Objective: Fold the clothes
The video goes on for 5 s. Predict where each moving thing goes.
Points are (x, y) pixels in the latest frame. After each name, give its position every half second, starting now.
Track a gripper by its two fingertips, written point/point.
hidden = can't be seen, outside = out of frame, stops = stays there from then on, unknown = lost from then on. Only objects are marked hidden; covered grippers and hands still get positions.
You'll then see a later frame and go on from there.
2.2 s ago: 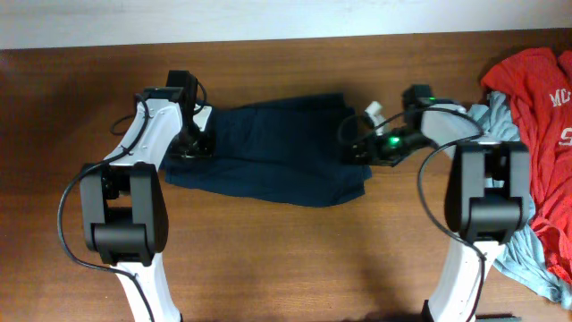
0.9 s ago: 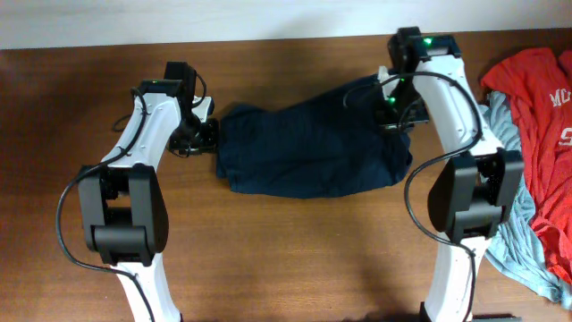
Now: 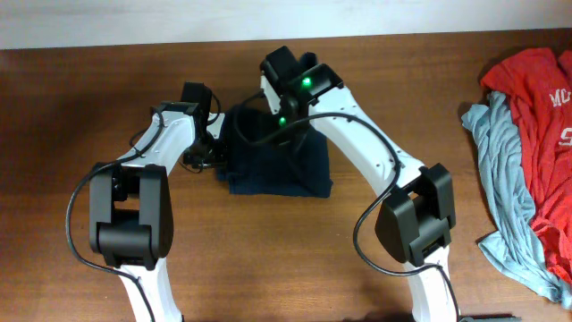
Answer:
dark navy garment: (275, 150) (270, 148) (269, 147) (269, 147) (269, 147) (268, 152) (268, 156) stops
robot's left gripper: (216, 166)/(230, 165) (216, 166)/(230, 165) (216, 166)/(230, 165) (198, 169)/(213, 168) (189, 105)/(204, 106) (251, 120)/(260, 123) (216, 110)/(227, 112) (231, 105)/(243, 107) (254, 129)/(264, 132) (248, 140)/(258, 144) (245, 139)/(255, 143)
robot's right gripper: (275, 140)/(275, 140) (241, 160)/(246, 159) (229, 177)/(247, 170) (237, 151)/(257, 140) (282, 150)/(282, 150) (276, 181)/(276, 180) (275, 180)/(275, 180) (280, 158)/(280, 158) (285, 163)/(285, 163) (254, 200)/(254, 200) (259, 219)/(259, 219)

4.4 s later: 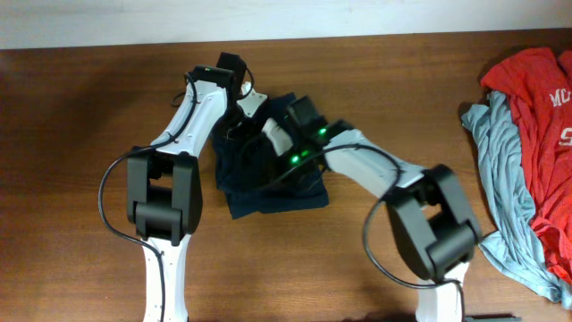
dark navy garment: (268, 158) (268, 159) (267, 160) (267, 161) (267, 162) (268, 164) (268, 165) (267, 166) (266, 167) (266, 169) (265, 173)
robot's left gripper: (249, 142)/(259, 145) (245, 139)/(255, 143) (238, 138)/(249, 141) (246, 148)/(258, 150) (226, 170)/(239, 171) (180, 156)/(194, 155) (232, 114)/(245, 118) (246, 143)/(257, 146) (242, 142)/(253, 145) (239, 136)/(251, 139) (239, 136)/(251, 139)
robot's right gripper: (256, 187)/(256, 187) (263, 227)/(263, 227) (283, 163)/(283, 163) (286, 167)/(286, 167) (291, 175)/(291, 175) (297, 180)/(299, 180) (289, 150)/(291, 149) (281, 187)/(282, 187) (306, 223)/(306, 223) (262, 154)/(262, 154) (250, 233)/(251, 233)

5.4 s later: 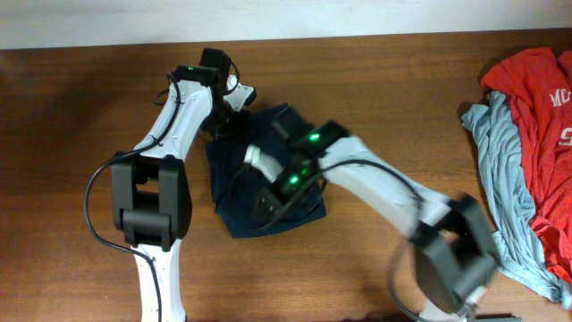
dark navy garment: (265, 173) (265, 173) (265, 173) (265, 173) (256, 173) (212, 164) (173, 177) (172, 177) (165, 173) (154, 166) (143, 159)
robot's left gripper: (238, 136)/(250, 139) (214, 79)/(235, 85) (256, 97)/(265, 110) (258, 130)/(260, 134) (250, 149)/(250, 149) (163, 172)/(163, 172) (133, 185)/(141, 183) (154, 161)/(154, 161) (153, 170)/(154, 170) (99, 176)/(100, 176) (103, 153)/(107, 152)
robot's right gripper: (254, 220)/(255, 220) (317, 146)/(328, 143) (325, 147)/(341, 144) (342, 153)/(358, 152) (345, 152)/(361, 152) (345, 152)/(361, 152) (344, 148)/(360, 148) (344, 146)/(360, 146) stops

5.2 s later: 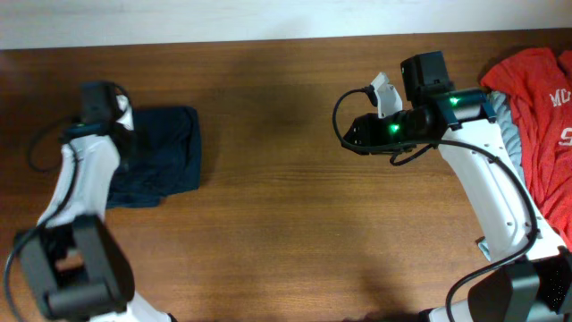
dark navy garment: (139, 157) (117, 160) (101, 164) (105, 173) stops
robot's left gripper: (130, 148)/(134, 147) (126, 172)/(126, 172) (108, 179)/(108, 179) (114, 189)/(118, 188) (60, 134)/(79, 126) (56, 185)/(123, 173) stops
robot's right gripper: (343, 143)/(359, 144) (343, 141)/(359, 142) (342, 138)/(359, 140) (342, 138)/(359, 140) (349, 133)/(367, 134) (393, 114)/(440, 104) (411, 122)/(466, 110) (401, 135)/(452, 119) (452, 166)/(522, 152) (403, 211)/(451, 202) (390, 217)/(434, 208)

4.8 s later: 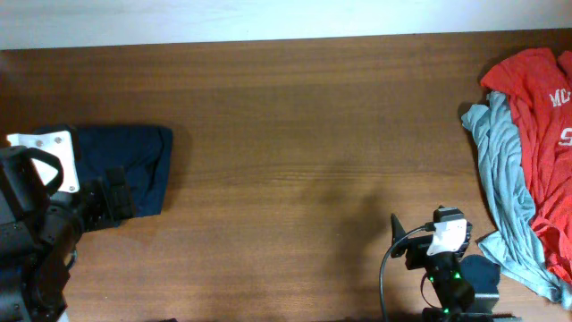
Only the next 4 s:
robot's left gripper: (56, 186)/(123, 174) (56, 186)/(123, 174) (56, 186)/(124, 174) (60, 169)/(130, 161) (112, 189)/(171, 188) (143, 219)/(194, 220) (151, 221)/(198, 222) stops

